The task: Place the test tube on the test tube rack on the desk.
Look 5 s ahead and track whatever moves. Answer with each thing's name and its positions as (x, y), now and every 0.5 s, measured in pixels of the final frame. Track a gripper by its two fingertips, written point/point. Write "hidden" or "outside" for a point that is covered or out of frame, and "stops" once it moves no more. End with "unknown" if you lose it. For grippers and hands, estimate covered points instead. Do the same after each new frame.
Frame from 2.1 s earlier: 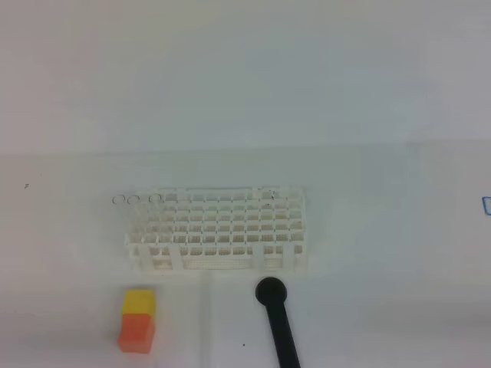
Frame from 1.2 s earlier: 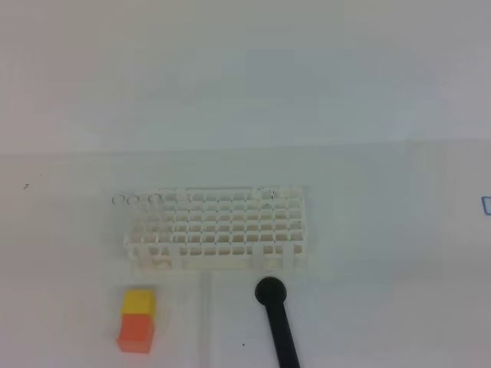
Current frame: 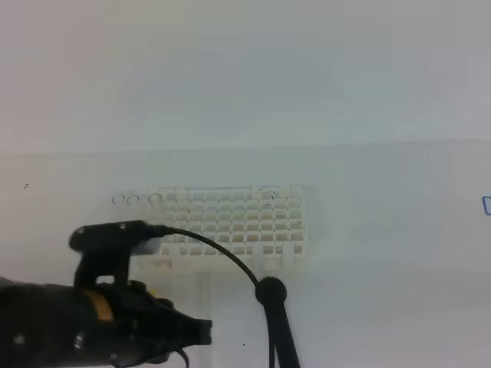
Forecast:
clear glass test tube: (205, 322) (205, 322) (205, 322) (204, 322) (202, 319) (201, 274) (199, 219) (193, 174) (161, 180) (122, 203) (127, 209)
left gripper: (138, 285)/(167, 304) (170, 329)/(202, 336) (190, 344)/(218, 349) (196, 354)/(217, 356) (196, 354)/(209, 356) (197, 316)/(211, 322) (198, 269)/(216, 280) (195, 230)/(216, 246) (170, 235)/(192, 250) (140, 254)/(164, 268) (144, 259)/(167, 273)
right gripper: outside outside outside outside outside outside outside outside (321, 215)/(324, 198) (154, 226)/(170, 199) (89, 204)/(124, 158)

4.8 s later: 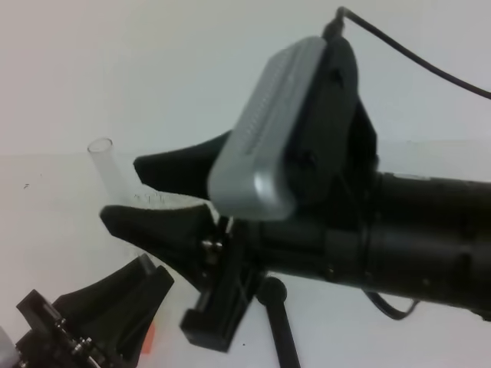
clear glass test tube: (126, 208) (128, 210) (128, 210) (124, 210) (108, 193) (105, 193) (117, 164) (144, 139) (163, 123) (177, 110) (191, 87)
left gripper: (143, 258)/(166, 272) (145, 260)/(168, 274) (144, 260)/(167, 274) (139, 255)/(162, 270) (122, 240)/(146, 256) (119, 244)/(146, 266) (98, 334)/(107, 350) outside outside outside (9, 353)/(21, 360)
right gripper: (104, 215)/(137, 166) (68, 188)/(105, 145) (75, 179)/(101, 151) (72, 180)/(95, 155) (56, 163)/(80, 138) (53, 163)/(78, 138) (68, 131)/(91, 108) (99, 99)/(123, 79) (120, 79)/(144, 62) (140, 68)/(164, 52) (152, 43)/(177, 29)

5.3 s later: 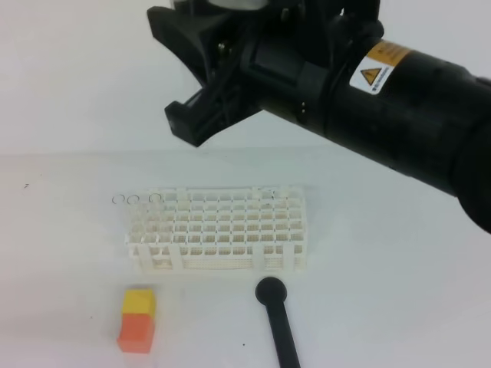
clear glass test tube: (198, 63) (197, 115) (193, 166) (180, 194) (172, 201) (174, 206) (177, 213) (183, 217) stops
right gripper: (150, 15)/(178, 3) (161, 73)/(184, 63) (167, 129)/(185, 121) (155, 160)/(172, 152) (147, 167)/(164, 159) (151, 173)/(167, 165) (156, 181)/(172, 173) (165, 188)/(181, 182) (166, 194)/(183, 187) stops

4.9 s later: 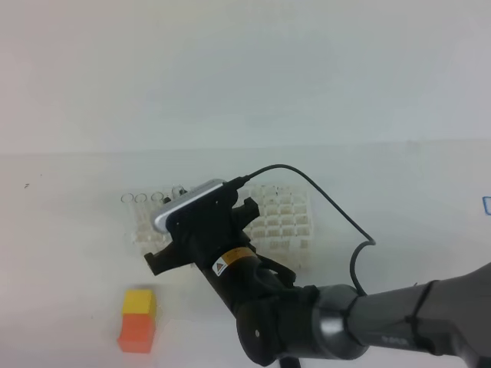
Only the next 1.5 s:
right gripper: (166, 200)/(183, 192) (160, 184)/(180, 174) (168, 141)/(181, 134) (205, 118)/(212, 113)

